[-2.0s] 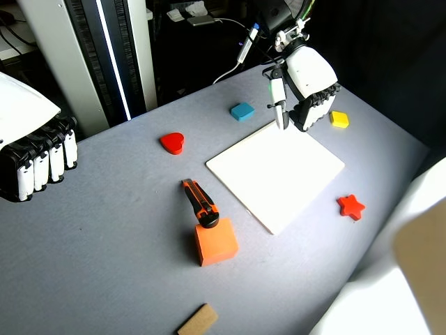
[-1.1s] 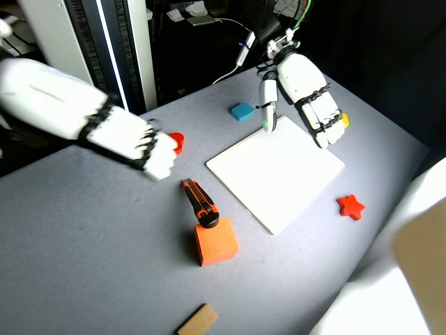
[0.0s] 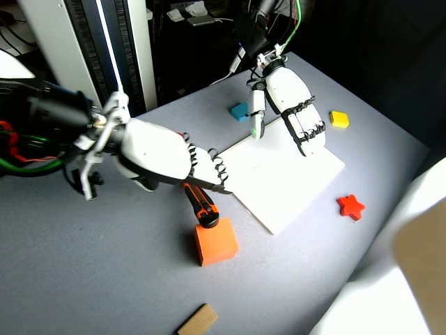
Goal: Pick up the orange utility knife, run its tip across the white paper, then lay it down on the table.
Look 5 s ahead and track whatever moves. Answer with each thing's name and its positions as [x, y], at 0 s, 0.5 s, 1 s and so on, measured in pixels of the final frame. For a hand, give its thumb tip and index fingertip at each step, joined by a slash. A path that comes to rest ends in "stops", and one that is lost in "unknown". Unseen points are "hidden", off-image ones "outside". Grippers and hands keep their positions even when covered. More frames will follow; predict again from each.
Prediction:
orange and black utility knife: [201, 204] [201, 204] [201, 204] [202, 202] [204, 201] hidden hidden hidden hidden hidden [272, 157]
left robot hand: [151, 187]/[223, 172] [165, 204]/[233, 186] [174, 211]/[238, 193] [180, 208]/[232, 193] [186, 206]/[227, 193] [188, 211]/[206, 194] [206, 202]/[224, 189] [236, 198]/[255, 183] [206, 191]/[224, 176] [238, 208]/[251, 184] [286, 190]/[287, 168]
right robot hand: [256, 139]/[306, 156] [254, 137]/[301, 155] [255, 137]/[302, 155] [254, 138]/[301, 155] [252, 138]/[299, 156] [252, 138]/[299, 156] [252, 138]/[299, 156] [261, 142]/[308, 156] [298, 146]/[348, 157] [307, 144]/[355, 154] [315, 143]/[363, 150]

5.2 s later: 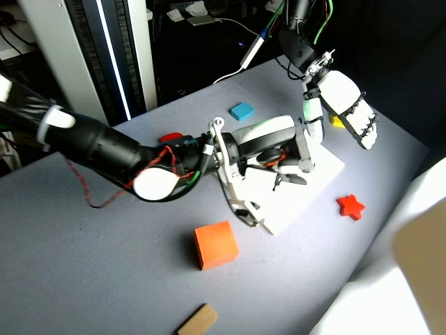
orange and black utility knife: [272, 157] [277, 163] [275, 167] [262, 171] [252, 175] [266, 158] hidden hidden hidden hidden [190, 206]
orange cube: [216, 246] [216, 246] [216, 246] [215, 246] [208, 250] stops
left robot hand: [306, 183]/[301, 162] [310, 184]/[302, 166] [308, 185]/[298, 169] [295, 186]/[285, 171] [287, 191]/[277, 175] [306, 174]/[296, 159] [254, 177]/[259, 164] [215, 186]/[227, 177] [195, 196]/[210, 192] [189, 199]/[216, 195] [184, 192]/[227, 187]
right robot hand: [318, 143]/[367, 149] [319, 143]/[367, 149] [318, 143]/[367, 149] [317, 144]/[365, 150] [317, 144]/[365, 150] [316, 144]/[364, 151] [280, 151]/[326, 167] [258, 152]/[304, 173] [252, 151]/[298, 171] [251, 151]/[297, 170] [249, 149]/[295, 169]

